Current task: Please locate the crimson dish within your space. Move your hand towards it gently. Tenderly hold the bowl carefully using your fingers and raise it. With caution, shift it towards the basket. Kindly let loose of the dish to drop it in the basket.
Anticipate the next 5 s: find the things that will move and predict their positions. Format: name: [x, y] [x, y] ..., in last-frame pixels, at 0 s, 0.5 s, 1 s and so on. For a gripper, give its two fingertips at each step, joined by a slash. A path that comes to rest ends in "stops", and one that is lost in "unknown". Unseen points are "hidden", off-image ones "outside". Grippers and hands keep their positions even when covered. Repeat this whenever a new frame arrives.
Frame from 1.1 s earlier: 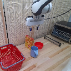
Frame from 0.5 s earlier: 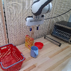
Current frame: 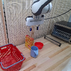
red bowl: [39, 46] [39, 46] [39, 46] [39, 46] [39, 46] [39, 46] [39, 45] [39, 45] [39, 44] [40, 39] [42, 31]
gripper: [37, 29]/[31, 30] [38, 29]/[33, 30] [43, 28]/[39, 29] [45, 31]/[40, 32] [45, 37]/[41, 38] [46, 42]/[41, 43] [46, 45]/[41, 46] [45, 45]/[42, 46] [44, 44]/[43, 44] [45, 39]/[45, 39] [46, 31]/[46, 31]

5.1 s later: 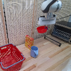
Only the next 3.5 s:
red bowl: [42, 30] [39, 25] [33, 24] [24, 29] [15, 35] [8, 43] [6, 49] [8, 59]
gripper: [46, 30]/[46, 30] [44, 25]/[43, 25] [38, 25]/[37, 25] [30, 28]/[30, 28] [21, 35]/[21, 35] [13, 43]/[13, 43] [12, 46]/[12, 46] [15, 40]/[9, 41]

